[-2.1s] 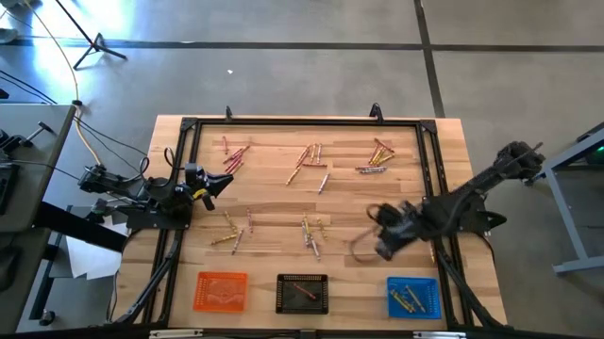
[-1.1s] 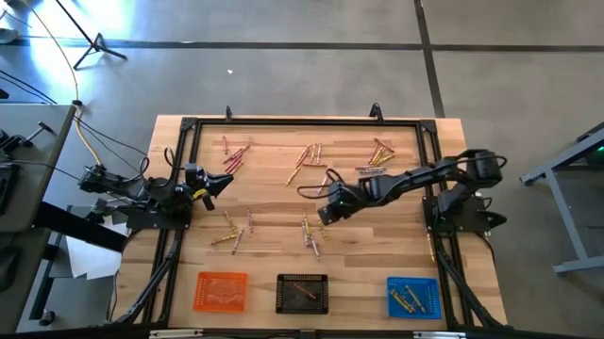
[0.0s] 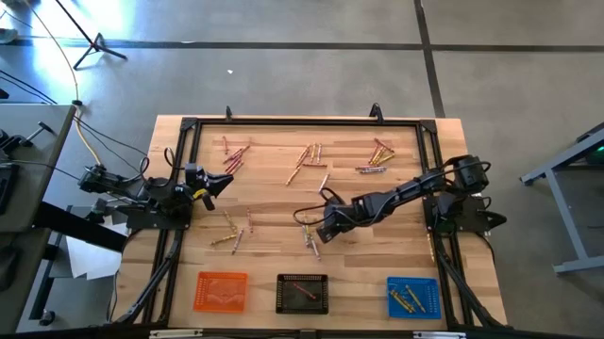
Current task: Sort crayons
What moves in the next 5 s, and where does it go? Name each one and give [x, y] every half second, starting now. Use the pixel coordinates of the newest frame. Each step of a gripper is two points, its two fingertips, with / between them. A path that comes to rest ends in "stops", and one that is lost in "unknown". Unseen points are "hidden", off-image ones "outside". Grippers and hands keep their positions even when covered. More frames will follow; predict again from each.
yellow crayon: [322, 229] hidden hidden [363, 266] [393, 287] hidden [416, 296] stops
robot's right gripper: [327, 227]/[330, 225] [330, 226]/[331, 225] [336, 236]/[336, 236] [371, 271]/[372, 270] [411, 298]/[412, 297] [415, 302]/[417, 297] [379, 281]/[381, 277] [332, 249]/[335, 246] [318, 249]/[321, 245] stops

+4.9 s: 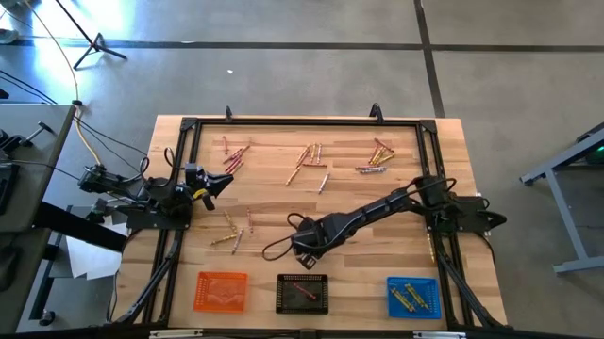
robot's left gripper: [233, 176]/[234, 177] [233, 176]/[234, 177] [233, 176]/[234, 177] [233, 176]/[234, 177] [233, 176]/[234, 177] [230, 169]/[231, 170] [229, 168]/[230, 169] [228, 166]/[229, 167] [230, 170]/[230, 170] [255, 188]/[255, 189] [288, 198]/[289, 201]
robot's right gripper: [315, 249]/[318, 245] [318, 247]/[319, 247] [320, 248]/[320, 248] [316, 248]/[316, 248] [316, 234]/[316, 234] [302, 223]/[302, 223] [298, 217]/[299, 217] [298, 216]/[299, 215] [296, 216]/[297, 216] [303, 204]/[303, 203] [318, 183]/[319, 183]

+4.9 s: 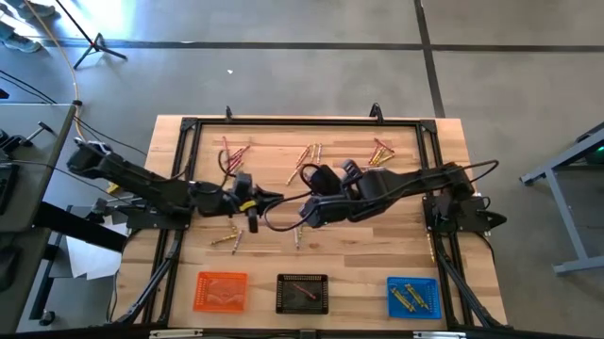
purple crayon: hidden [315, 175] [315, 179] [314, 185] [313, 191] [311, 193] [307, 192] [300, 199] [263, 234] [222, 280] [223, 282]
robot's left gripper: [285, 196]/[285, 199] [290, 198]/[291, 201] [302, 204]/[302, 207] [314, 206]/[314, 209] [313, 202]/[314, 205] [314, 200]/[315, 203] [315, 199]/[315, 203] [315, 202]/[315, 202] [257, 246]/[257, 247] [220, 287]/[220, 287] [222, 300]/[225, 305]
robot's right gripper: [316, 184]/[316, 183] [324, 174]/[324, 173] [313, 180]/[313, 180] [312, 188]/[312, 188] [312, 196]/[312, 196] [313, 193]/[313, 192] [307, 192]/[307, 191] [305, 193]/[307, 191] [314, 210]/[315, 205] [318, 212]/[321, 209] [321, 215]/[324, 212]

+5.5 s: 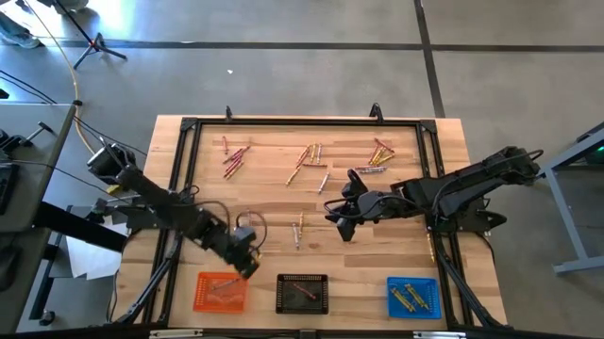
purple crayon: hidden hidden hidden hidden hidden hidden [240, 284] [232, 299] [234, 292] [228, 285] [228, 285]
robot's left gripper: [250, 263]/[253, 267] [237, 236]/[241, 239] [232, 242]/[236, 244] [234, 244]/[238, 246] [233, 246]/[236, 247] [244, 256]/[244, 256] [227, 298]/[227, 298] [221, 306]/[222, 308] [227, 300]/[230, 302] [234, 249]/[236, 252] [232, 237]/[234, 241]
robot's right gripper: [327, 216]/[329, 213] [328, 215]/[331, 211] [327, 205]/[330, 201] [327, 205]/[330, 201] [327, 205]/[330, 202] [327, 205]/[330, 202] [328, 207]/[331, 203] [328, 206]/[330, 202] [328, 206]/[330, 202] [327, 202]/[330, 199] [327, 199]/[330, 196]

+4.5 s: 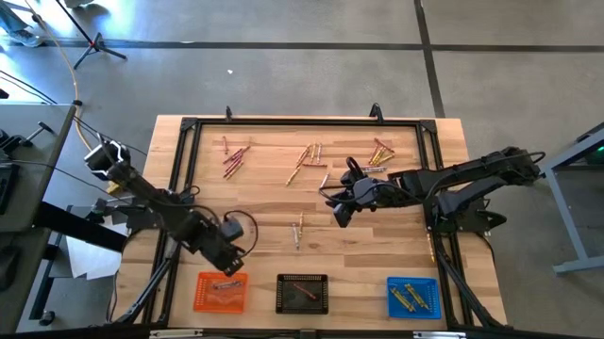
yellow crayon: hidden hidden hidden hidden hidden [244, 235] [274, 196] [287, 193] [301, 189] [311, 186] [319, 184]
robot's left gripper: [234, 249]/[236, 252] [232, 237]/[234, 241] [220, 237]/[224, 244] [217, 238]/[221, 245] [219, 242]/[219, 243] [234, 237]/[234, 237] [276, 199]/[276, 199] [291, 183]/[291, 183] [303, 188]/[303, 188] [313, 191]/[313, 191] [312, 188]/[314, 191]
robot's right gripper: [327, 202]/[330, 199] [327, 199]/[330, 196] [327, 198]/[330, 195] [327, 192]/[330, 189] [327, 188]/[330, 185] [326, 191]/[329, 188] [310, 176]/[313, 174] [303, 179]/[305, 178] [302, 178]/[304, 176] [303, 179]/[305, 177] [312, 173]/[313, 173]

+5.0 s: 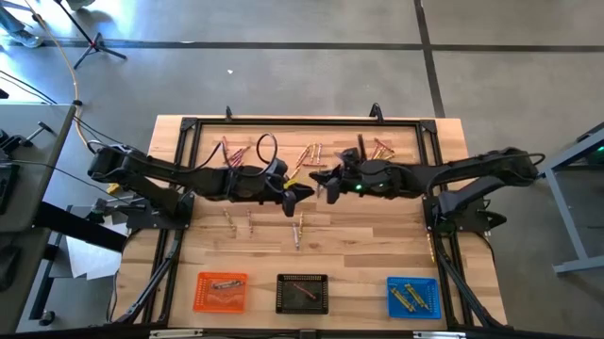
yellow crayon: [319, 184] hidden hidden hidden [394, 299] stops
yellow crayon: [430, 249] [430, 249] hidden [430, 249] hidden hidden [430, 249] [427, 250] [422, 251] [416, 253] [411, 253]
robot's left gripper: [312, 188]/[314, 191] [312, 188]/[315, 192] [312, 185]/[315, 188] [312, 188]/[315, 191] [313, 182]/[315, 186] [311, 170]/[313, 173] [310, 163]/[311, 166] stops
robot's right gripper: [312, 173]/[313, 173] [378, 250]/[378, 250] [404, 295]/[404, 294] [417, 290]/[420, 286] [425, 257]/[430, 255] [427, 248]/[432, 247] [424, 251]/[429, 249] [428, 247]/[433, 246] [427, 249]/[432, 248] [415, 255]/[420, 254] [411, 255]/[412, 254]

